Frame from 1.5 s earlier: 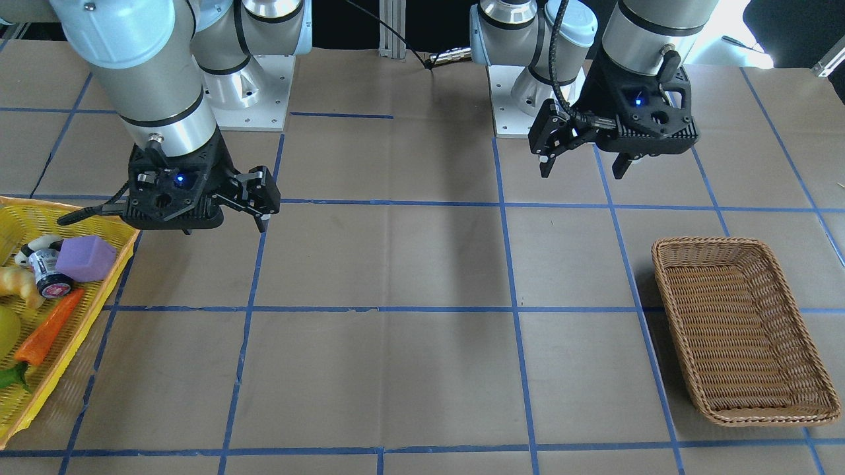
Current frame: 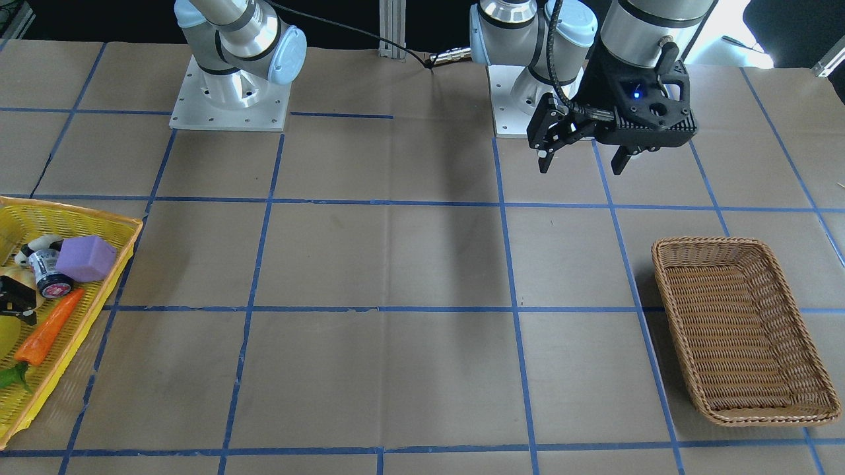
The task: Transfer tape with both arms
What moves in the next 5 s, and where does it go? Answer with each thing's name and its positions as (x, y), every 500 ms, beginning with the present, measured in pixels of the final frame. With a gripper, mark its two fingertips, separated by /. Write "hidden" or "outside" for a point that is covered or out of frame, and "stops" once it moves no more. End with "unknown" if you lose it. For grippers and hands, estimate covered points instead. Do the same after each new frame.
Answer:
yellow tape roll: (3, 330) (3, 330) (3, 330) (65, 317) (131, 303) (197, 289) (311, 270) (399, 255) stops
robot's left gripper: (610, 172)/(544, 170) (610, 172)/(544, 170) (610, 172)/(544, 170) (610, 172)/(544, 170) (611, 172)/(545, 170) (611, 172)/(545, 170) (613, 172)/(546, 170) (611, 171)/(545, 169) (580, 189)/(521, 186) (503, 224)/(455, 222) (451, 252)/(407, 248)
robot's right gripper: (27, 323)/outside (17, 322)/outside (17, 320)/outside outside (19, 308)/(4, 312) (216, 271)/(202, 274) (383, 238)/(371, 238) (414, 247)/(373, 245) (346, 253)/(285, 250) (268, 246)/(199, 246) (265, 239)/(196, 241)

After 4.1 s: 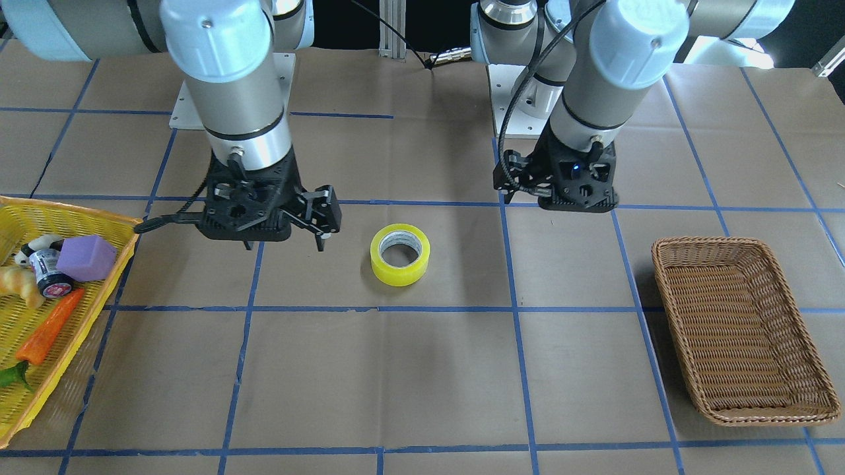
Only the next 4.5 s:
yellow tape roll: (399, 255) (399, 255) (399, 255) (423, 262) (492, 282) (595, 293) (721, 297) (745, 310) (747, 324) (750, 339)
robot's left gripper: (562, 202)/(506, 199) (487, 230)/(440, 228) (447, 255)/(405, 250) (430, 259)/(417, 257) (491, 286)/(479, 285) (651, 296)/(638, 294) (766, 310)/(753, 304) (782, 333)/(765, 325) (775, 286)/(726, 265) (668, 208)/(609, 197)
robot's right gripper: (322, 251)/(258, 249) (265, 244)/(196, 245) stops

